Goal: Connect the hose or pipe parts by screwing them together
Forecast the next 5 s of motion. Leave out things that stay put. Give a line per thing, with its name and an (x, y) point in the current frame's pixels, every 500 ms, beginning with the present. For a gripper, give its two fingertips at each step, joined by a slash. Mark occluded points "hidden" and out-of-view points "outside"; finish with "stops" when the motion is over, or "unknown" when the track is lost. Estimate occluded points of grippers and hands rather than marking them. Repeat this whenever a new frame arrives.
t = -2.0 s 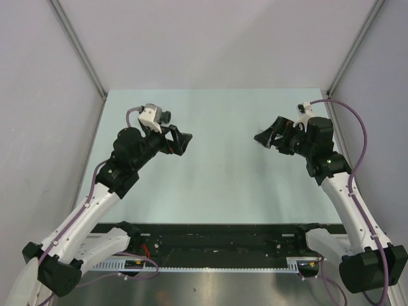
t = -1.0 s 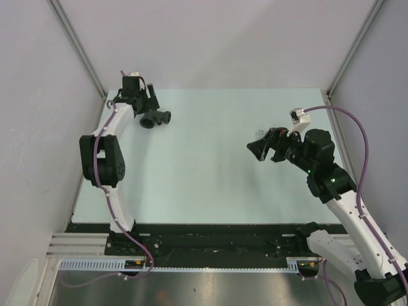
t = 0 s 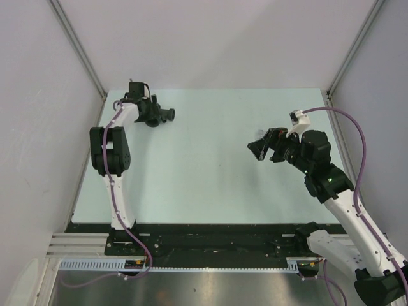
dark grey T-shaped pipe fitting: (158, 115) (162, 112) (167, 115) (186, 112) (187, 112) (187, 113) (188, 140) (198, 158) (200, 159) (201, 154) (200, 151)
robot's left gripper: (144, 120)/(158, 117) (151, 116)/(158, 114) (167, 135)/(174, 134) (160, 117)/(177, 116) (172, 116)/(189, 114) (178, 116)/(189, 115) (177, 143)/(190, 142) (187, 163)/(199, 162) (190, 163)/(201, 162) (188, 155)/(202, 154) (192, 144)/(198, 148)
robot's right gripper: (249, 145)/(268, 144) (249, 145)/(268, 144) (251, 148)/(270, 149) (252, 150)/(271, 151) (249, 150)/(267, 152) (246, 149)/(264, 150) (236, 145)/(252, 147) (212, 155)/(224, 159) (209, 156)/(215, 160) (216, 148)/(217, 148) (220, 146)/(220, 145)

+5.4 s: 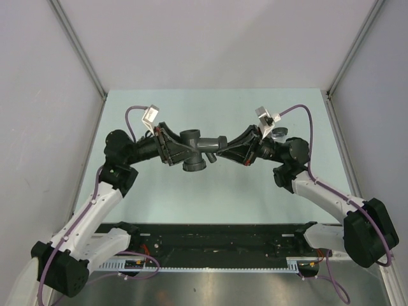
dark grey T-shaped pipe fitting: (200, 149) (194, 148) (187, 148) (181, 151) (177, 158) (175, 160) stops
clear elbow pipe with dark collar: (272, 135) hidden hidden hidden (272, 135) (272, 135) (254, 147) (237, 159) (222, 170) stops
robot's left gripper: (197, 145)/(199, 151) (199, 148)/(200, 151) (195, 146)/(196, 149) (174, 153)/(180, 154) (171, 157)/(178, 158) stops
robot's right gripper: (216, 151)/(216, 150) (216, 153)/(216, 152) (221, 148)/(224, 138) (265, 123)/(279, 130) (278, 130)/(294, 134) (277, 128)/(291, 131) (273, 126)/(285, 128) (244, 137)/(253, 133) (217, 156)/(227, 146) (221, 157)/(232, 147) (222, 160)/(231, 151)

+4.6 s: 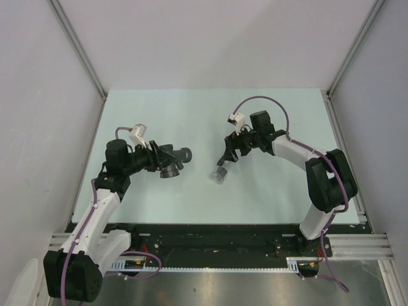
dark grey T-shaped pipe fitting: (173, 159) (173, 159) (175, 160) (177, 163) (178, 155) (183, 162) (185, 164) (188, 166) (190, 168) (195, 165) (198, 165)
clear elbow pipe with dark collar: (222, 170) (222, 170) (220, 170) (213, 155) (209, 156) (208, 163) (210, 167) (211, 170) (214, 173) (217, 172) (220, 174)
robot's left gripper: (169, 157)/(176, 157) (169, 158)/(176, 157) (169, 158)/(176, 158) (173, 162)/(180, 161) (176, 152)/(181, 153) (179, 160)/(184, 159) (182, 162)/(187, 162) (185, 165)/(190, 164) (188, 167)/(192, 167) (191, 166)/(195, 165) (197, 164)/(200, 163)
robot's right gripper: (223, 158)/(234, 148) (222, 162)/(230, 153) (220, 163)/(227, 156) (212, 157)/(217, 145) (208, 161)/(210, 145) (208, 168)/(210, 152) (208, 171)/(210, 155) (208, 174)/(210, 158) (212, 176)/(213, 161) (214, 176)/(215, 160) (218, 175)/(220, 160)

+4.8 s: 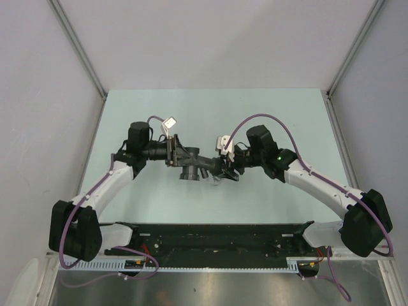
dark grey T-shaped pipe fitting: (197, 164) (200, 167) (199, 167) (188, 159) (179, 151) (178, 146) (178, 147) (177, 148) (177, 151) stops
clear elbow pipe with dark collar: (219, 172) (223, 179) (224, 179) (222, 175) (217, 165) (213, 157) (211, 157) (209, 157) (209, 160) stops
robot's left gripper: (196, 164)/(199, 163) (200, 164)/(202, 165) (205, 166)/(208, 168) (183, 154)/(188, 154) (178, 145)/(181, 143) (180, 142)/(179, 139) (180, 143)/(178, 139) (180, 144)/(178, 140) (181, 149)/(179, 144) stops
robot's right gripper: (217, 175)/(219, 160) (220, 178)/(222, 163) (217, 184)/(217, 169) (211, 178)/(215, 164) (209, 160)/(215, 146) (208, 160)/(212, 143) (205, 160)/(209, 142) (202, 163)/(206, 145) (206, 164)/(211, 146) (203, 169)/(207, 150) (200, 165)/(205, 147)

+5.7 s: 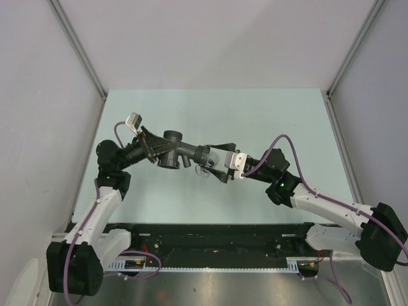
dark grey T-shaped pipe fitting: (178, 150) (181, 149) (183, 149) (186, 151) (189, 155) (193, 162) (196, 167) (197, 171) (199, 174) (203, 178) (203, 170)
clear elbow pipe with dark collar: (207, 161) (208, 161) (209, 162) (210, 163) (212, 166) (211, 173) (215, 177) (219, 180) (223, 182) (229, 181) (229, 173)
robot's left gripper: (181, 148)/(180, 144) (184, 147)/(184, 144) (187, 146)/(187, 144) (188, 145)/(189, 147) (190, 149)/(191, 155) (194, 155)/(195, 166) (198, 161)/(197, 175) (199, 165)/(197, 181) (201, 168)/(199, 184) (204, 171)/(205, 188) (198, 163)/(201, 178)
robot's right gripper: (201, 165)/(206, 147) (203, 165)/(208, 147) (206, 164)/(210, 146) (207, 164)/(211, 146) (210, 168)/(212, 150) (214, 174)/(212, 158) (220, 177)/(216, 162) (223, 179)/(217, 167) (225, 178)/(219, 169) (229, 179)/(222, 171) (225, 167)/(220, 163)

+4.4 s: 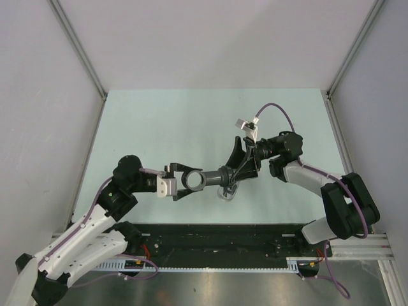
dark grey T-shaped pipe fitting: (203, 179) (203, 172) (199, 160) (197, 156) (197, 156) (197, 158) (195, 156) (193, 153) (191, 150) (192, 154) (193, 157)
clear elbow pipe with dark collar: (229, 182) (229, 174) (228, 160) (227, 155) (226, 153) (227, 153) (224, 151) (219, 147) (215, 146) (214, 155) (214, 164)
robot's left gripper: (204, 172)/(204, 188) (199, 165)/(202, 180) (193, 153)/(198, 167) (192, 150)/(196, 162) (193, 150)/(195, 162) (192, 152)/(197, 164) (189, 152)/(196, 164) (186, 151)/(194, 163) (180, 150)/(190, 160) (190, 153)/(198, 160) (191, 154)/(196, 158)
robot's right gripper: (229, 179)/(222, 171) (226, 169)/(221, 165) (219, 149)/(216, 151) (216, 142)/(215, 148) (215, 142)/(215, 149) (215, 143)/(215, 151) (215, 143)/(215, 150) (216, 145)/(217, 151) (224, 144)/(227, 143) (226, 150)/(236, 125) (219, 172)/(222, 142)

